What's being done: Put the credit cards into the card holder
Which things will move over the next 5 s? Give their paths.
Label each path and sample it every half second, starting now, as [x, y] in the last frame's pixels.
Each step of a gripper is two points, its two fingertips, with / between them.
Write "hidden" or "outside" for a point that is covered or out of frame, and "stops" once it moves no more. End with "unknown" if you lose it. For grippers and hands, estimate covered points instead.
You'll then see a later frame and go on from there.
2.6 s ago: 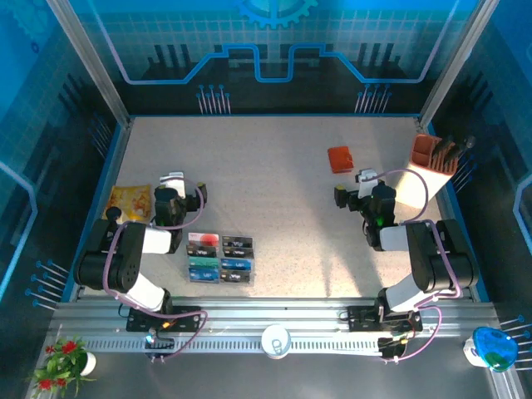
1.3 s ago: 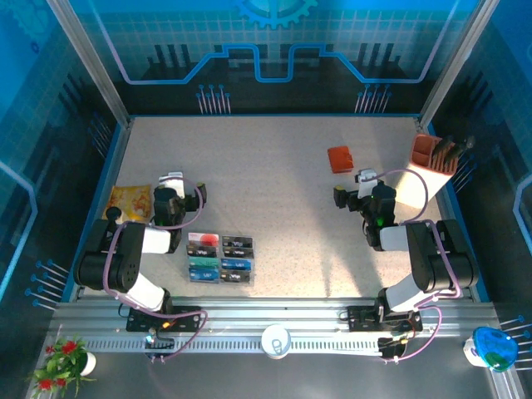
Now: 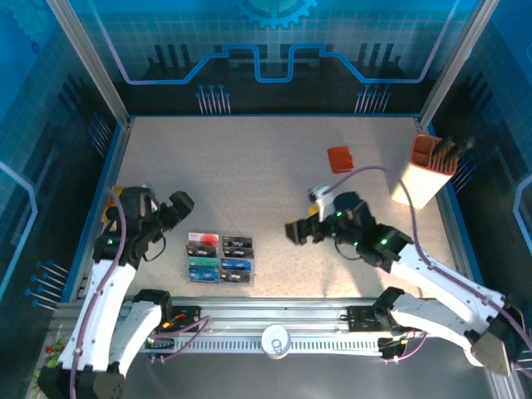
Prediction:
clear acrylic stand with cards: [220, 259] [220, 259] [220, 259] [221, 257] [229, 244] [246, 223] [257, 216] [268, 209] [279, 203] stops
robot's left gripper: [166, 221]/[188, 202] [173, 251]/[193, 229] [176, 253]/[196, 230] [182, 248]/[201, 227] [192, 241]/[211, 221] [211, 219]/[232, 200] [244, 193]/[266, 177] [234, 193]/[256, 176] [205, 195]/[226, 177] [207, 220]/[227, 203] [209, 222]/[229, 205]
robot's right gripper: [287, 223]/[309, 211] [259, 290]/[279, 267] [250, 283]/[272, 262] [249, 273]/[272, 255] [255, 258]/[280, 243] [271, 236]/[297, 227] [291, 219]/[317, 214] [303, 207]/[328, 204] [327, 173]/[343, 181] [334, 172]/[342, 180] [333, 168]/[340, 176]

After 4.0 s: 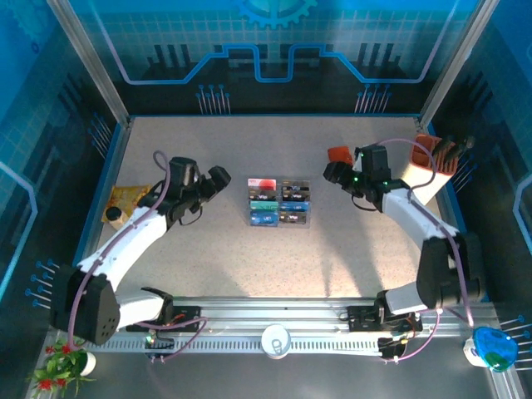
red card holder wallet: [340, 160] [340, 159] [339, 158] [339, 157] [348, 160] [357, 162] [351, 166] [335, 171] [321, 176] [315, 181] [296, 200]
robot's left gripper: [205, 196]/[226, 178] [207, 220]/[227, 203] [209, 222]/[229, 205] [210, 223]/[230, 207] [212, 224]/[233, 208] [236, 214]/[257, 199] [280, 196]/[296, 176] [301, 191]/[310, 172] [306, 188]/[312, 173] [311, 178]/[311, 177] [284, 200]/[284, 199]
robot's right gripper: [327, 172]/[343, 181] [334, 172]/[342, 180] [333, 168]/[340, 176] [334, 167]/[337, 171] [341, 173]/[341, 174] [354, 172]/[354, 173] [344, 178]/[344, 178] [326, 184]/[326, 184] [322, 185]/[322, 186] [318, 191]/[319, 191] [334, 204]/[346, 209]

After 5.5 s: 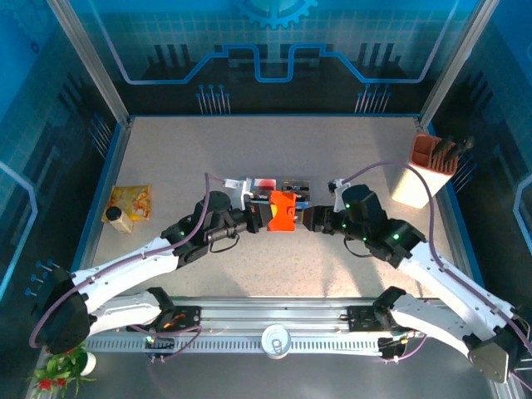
red card holder wallet: [282, 211] [283, 214] [280, 214] [280, 213] [281, 210] [282, 210] [281, 212] [279, 214] [283, 211] [286, 205] [290, 200]
robot's left gripper: [274, 208]/[275, 208] [277, 211]/[277, 211] [276, 210]/[277, 211] [275, 212]/[275, 212] [274, 206]/[275, 206] [275, 207]/[275, 207] [275, 209]/[276, 209] [275, 211]/[276, 211] [276, 209]/[276, 209] [278, 203]/[278, 203] [281, 197]/[282, 196]
robot's right gripper: [305, 213]/[322, 212] [287, 212]/[305, 210] [290, 210]/[299, 209] [291, 216]/[291, 216] [312, 230]/[312, 230] [291, 208]/[304, 208] [288, 210]/[298, 210] [290, 212]/[290, 212] [317, 230]/[318, 230] [315, 210]/[327, 212] [301, 196]/[313, 199]

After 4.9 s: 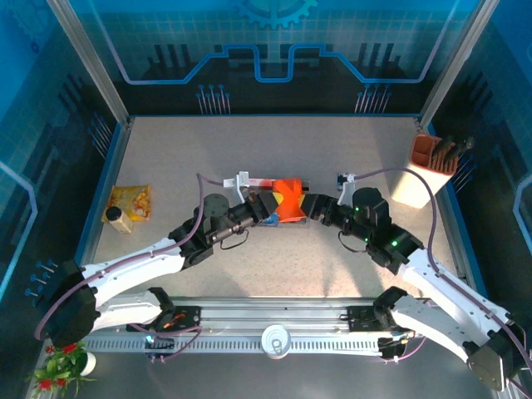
robot's right gripper: [301, 198]/[313, 201] [314, 197]/[322, 201] [311, 197]/[320, 202] [311, 192]/[319, 197] [315, 194]/[321, 200] [313, 197]/[317, 202] [313, 198]/[317, 202] [311, 197]/[314, 201] [317, 198]/[320, 202] [315, 206]/[318, 210] [313, 203]/[315, 206]

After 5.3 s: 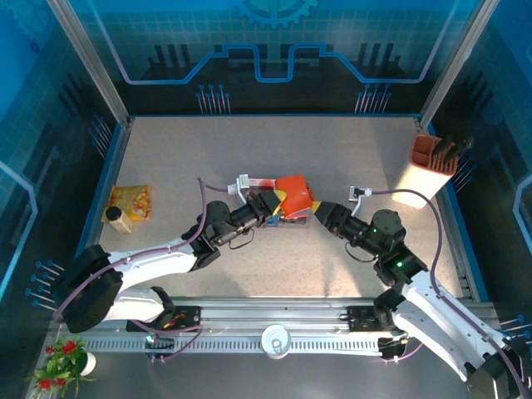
red card holder wallet: [294, 197] [295, 197] [296, 196] [298, 200] [302, 210] [304, 221] [304, 223] [304, 226] stops
robot's left gripper: [285, 195]/[285, 194] [286, 195]/[286, 195] [288, 194]/[288, 194] [287, 197]/[288, 195] [263, 194]/[277, 182] [274, 201]/[305, 199] [282, 200]/[313, 199] [277, 209]/[308, 209] [266, 211]/[297, 210] [248, 228]/[279, 227] [250, 224]/[280, 223]
robot's right gripper: [312, 204]/[315, 207] [311, 205]/[314, 208] [308, 204]/[310, 208] [305, 202]/[305, 202] [315, 217]/[315, 217] [315, 226]/[315, 226] [313, 228]/[313, 228] [313, 229]/[313, 229] stops

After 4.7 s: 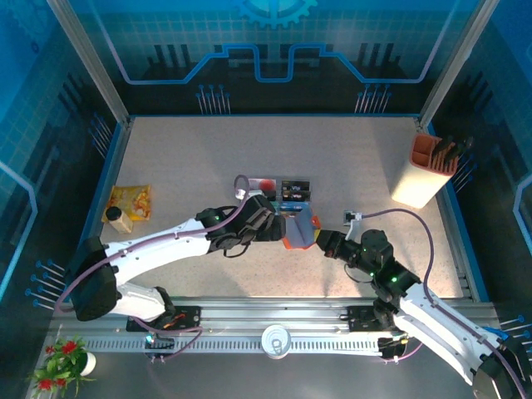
red card holder wallet: [299, 229] [302, 229] [301, 232] [296, 239] [293, 239] [286, 242] [276, 246] stops
robot's left gripper: [248, 226]/[278, 226] [252, 222]/[282, 220] [247, 229]/[276, 228] [234, 235]/[265, 237] [247, 220]/[278, 221] [249, 234]/[279, 238] [236, 238]/[266, 244] [227, 240]/[257, 246] [229, 238]/[259, 244] stops
robot's right gripper: [314, 232]/[315, 232] [314, 232]/[314, 232] [313, 235]/[313, 235] [308, 244]/[309, 244] [307, 245]/[307, 245] [299, 242]/[300, 242] [288, 247]/[289, 247] [289, 239]/[297, 241] [303, 241]/[313, 241] [286, 246]/[293, 245] [293, 241]/[297, 240]

